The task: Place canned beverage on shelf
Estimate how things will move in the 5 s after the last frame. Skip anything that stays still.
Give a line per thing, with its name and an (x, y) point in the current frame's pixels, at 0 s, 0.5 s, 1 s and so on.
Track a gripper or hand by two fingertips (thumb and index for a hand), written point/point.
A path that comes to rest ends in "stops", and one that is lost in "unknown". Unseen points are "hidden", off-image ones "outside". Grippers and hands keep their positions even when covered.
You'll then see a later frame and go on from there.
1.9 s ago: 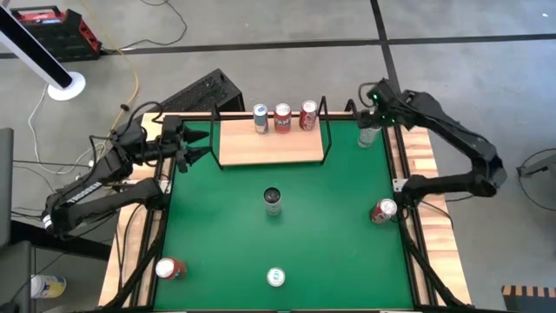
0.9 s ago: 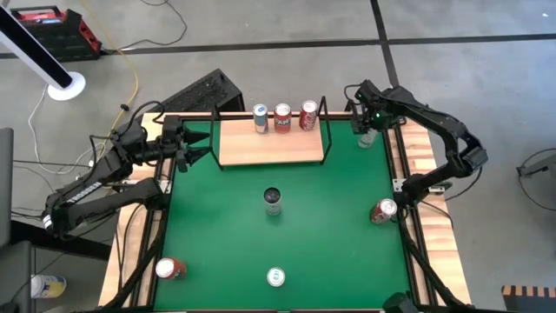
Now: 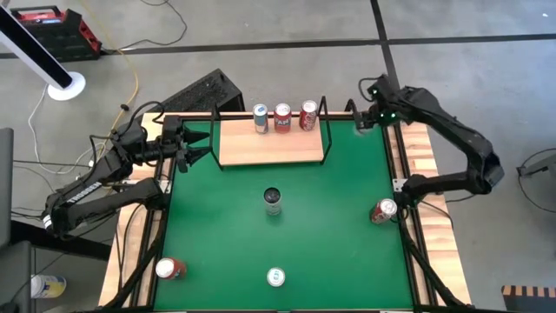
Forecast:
tall white printed can: (366, 121) (328, 94) (268, 110) (263, 130) (260, 140) stops
robot's left gripper: (210, 134)/(212, 147) (211, 139)/(212, 152) (211, 146)/(211, 158) (211, 144)/(212, 156) (210, 145)/(212, 156) (209, 144)/(212, 155) (217, 147)/(221, 160) (243, 130)/(246, 146) (249, 125)/(252, 140) (250, 130)/(251, 145) (248, 134)/(248, 145)
robot's right gripper: (363, 122)/(377, 120) (327, 99)/(340, 94) (264, 115)/(275, 105) (253, 128)/(263, 118) (265, 134)/(273, 123) (268, 140)/(273, 131) (290, 151)/(291, 150) (317, 141)/(318, 139) (333, 148)/(334, 147) (338, 145)/(338, 145) (338, 145)/(338, 145)

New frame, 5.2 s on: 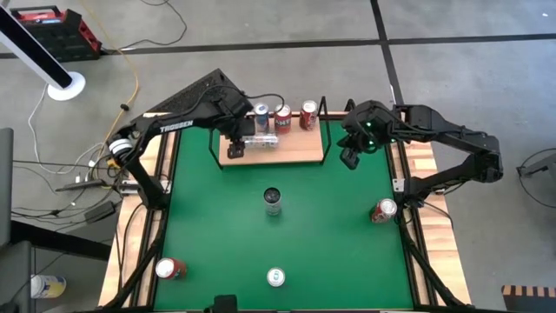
tall white printed can: (259, 141) (259, 141) (245, 142) (229, 143) (233, 147) (238, 151) (242, 153) (245, 155) stops
robot's left gripper: (246, 134)/(246, 146) (247, 134)/(246, 148) (226, 133)/(229, 148) (212, 142)/(215, 157) (221, 146)/(222, 162) (224, 147)/(225, 163) (225, 148)/(227, 163) (231, 150)/(232, 166) stops
robot's right gripper: (336, 145)/(337, 144) (327, 138)/(327, 137) (310, 129)/(310, 128) (286, 132)/(286, 132) (274, 134)/(279, 126) (267, 150)/(273, 130) (267, 165)/(267, 138) (262, 168)/(263, 142) (257, 169)/(258, 145) stops

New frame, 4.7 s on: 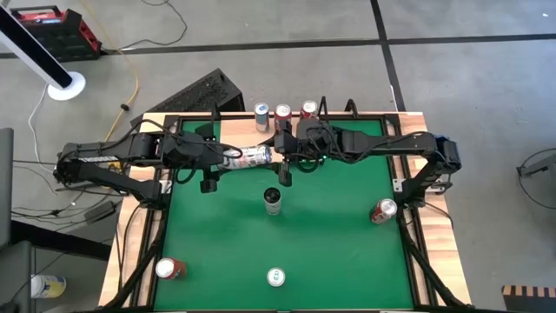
tall white printed can: (246, 156) (248, 160) (253, 143) (251, 127) (249, 122) (248, 134) (247, 145) (246, 155) (250, 158) stops
robot's left gripper: (231, 149)/(232, 167) (231, 149)/(232, 168) (196, 118)/(203, 136) (196, 119)/(190, 121) (216, 137)/(207, 138) (220, 148)/(207, 152) (220, 149)/(203, 155) (226, 154)/(207, 159) (236, 160)/(224, 166) (237, 161)/(229, 165) (237, 161)/(230, 165)
robot's right gripper: (256, 165)/(258, 148) (260, 166)/(262, 149) (266, 150)/(269, 133) (267, 127)/(271, 108) (265, 143)/(268, 123) (265, 158)/(266, 137) (266, 160)/(266, 139) (264, 163)/(264, 142) (267, 165)/(268, 145) stops

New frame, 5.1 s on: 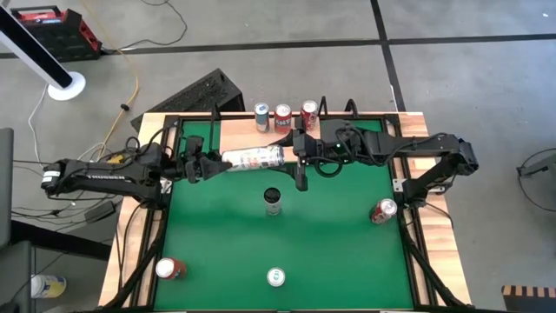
tall white printed can: (252, 158) (255, 161) (252, 159) (244, 151) (235, 139) (231, 144) (229, 142) (232, 136) (233, 127) stops
robot's left gripper: (237, 161)/(231, 165) (238, 162)/(232, 166) (235, 159)/(229, 164) (222, 146)/(224, 154) (216, 129)/(221, 141) (217, 136)/(223, 149) (219, 134)/(224, 147) (223, 127)/(228, 139) (223, 112)/(228, 123) (224, 106)/(228, 118) (225, 107)/(228, 119)
robot's right gripper: (268, 165)/(269, 145) (269, 168)/(270, 144) (275, 165)/(276, 137) (294, 155)/(296, 128) (294, 159)/(296, 132) (295, 161)/(296, 134) (295, 161)/(296, 134) (295, 146)/(299, 120) (292, 132)/(297, 108) (289, 121)/(296, 100) (290, 119)/(297, 98)

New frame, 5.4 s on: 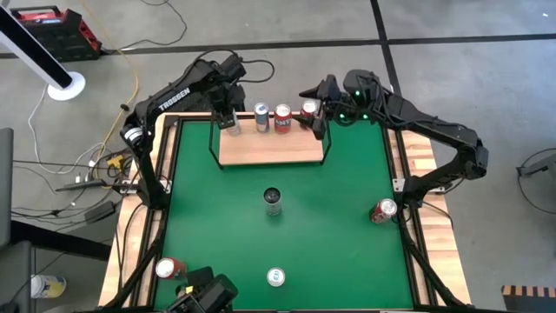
hand on the left: (189, 306)/(182, 290) (191, 305)/(184, 284) (192, 305)/(186, 285) (196, 303)/(193, 283) (197, 303)/(194, 283) (197, 303)/(193, 282) (197, 304)/(193, 282) (198, 305)/(193, 283) (199, 310)/(190, 296) outside outside
robot's left gripper: (226, 108)/(229, 120) (227, 105)/(231, 121) (229, 103)/(232, 117) (234, 103)/(235, 117) (233, 104)/(234, 118) (234, 104)/(235, 119) (233, 104)/(234, 119) (234, 102)/(235, 118) (235, 90)/(238, 107) (241, 106)/(245, 121) (241, 146)/(242, 162)
robot's right gripper: (292, 115)/(299, 95) (292, 115)/(299, 94) (293, 117)/(300, 95) (294, 114)/(301, 93) (294, 114)/(301, 93) (294, 114)/(301, 93) (294, 114)/(301, 93) (294, 114)/(301, 93) (294, 114)/(301, 93) (291, 135)/(294, 111) (295, 165)/(294, 140)

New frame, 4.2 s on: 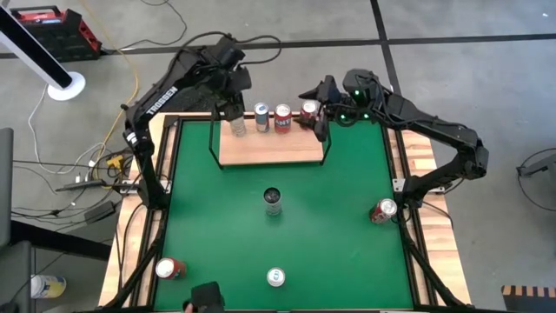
silver can with black lid: (273, 201) (273, 201) (273, 201) (273, 201) (273, 201) (273, 201) (270, 196) (255, 173) (240, 149) (236, 144) (236, 142)
robot's left gripper: (240, 93)/(244, 109) (238, 121)/(241, 136) (255, 169)/(253, 187) (270, 185)/(267, 202) (280, 187)/(274, 210) (283, 187)/(280, 210) (281, 190)/(279, 208) (260, 158)/(259, 174) (242, 131)/(241, 145) (243, 130)/(242, 143) (242, 127)/(240, 140)
robot's right gripper: (292, 120)/(298, 98) (291, 148)/(292, 124) (295, 171)/(295, 148) (298, 181)/(303, 158) (301, 183)/(306, 159) (303, 181)/(307, 156) (302, 177)/(306, 152) (301, 170)/(307, 146) (295, 151)/(303, 128) (296, 140)/(304, 119) (296, 139)/(303, 118)

